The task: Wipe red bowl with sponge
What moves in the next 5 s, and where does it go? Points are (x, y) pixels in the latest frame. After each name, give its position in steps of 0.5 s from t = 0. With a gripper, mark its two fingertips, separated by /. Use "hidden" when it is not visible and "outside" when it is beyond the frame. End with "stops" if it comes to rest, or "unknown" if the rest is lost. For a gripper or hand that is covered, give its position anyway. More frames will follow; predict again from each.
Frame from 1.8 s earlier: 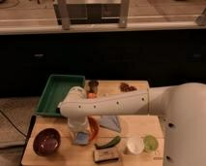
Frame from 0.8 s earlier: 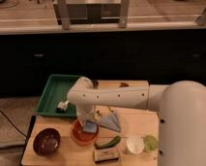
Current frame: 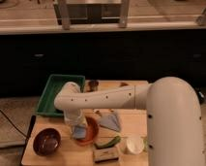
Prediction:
blue sponge: (79, 132) (90, 135) (89, 131) (84, 127) (79, 135) (86, 134) (90, 130) (83, 124) (85, 131) (88, 138) (91, 130)
robot's right gripper: (78, 132)/(77, 133) (88, 137)/(86, 137) (93, 129)/(91, 129) (81, 127)/(80, 127) (76, 136)/(75, 136) (88, 138)/(86, 139) (92, 128)/(90, 128) (83, 125)/(81, 125) (76, 133)/(74, 134) (86, 138)/(84, 139) (91, 129)/(89, 129)

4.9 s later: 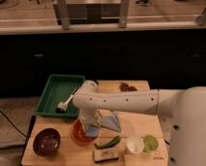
blue sponge: (92, 130) (85, 126) (86, 126) (90, 128) (91, 128) (88, 124) stops
robot's right gripper: (91, 131)/(89, 131) (86, 125)/(84, 126) (75, 131)/(74, 132) (85, 136)/(84, 136) (90, 128)/(88, 128) (87, 125)/(85, 125) stops

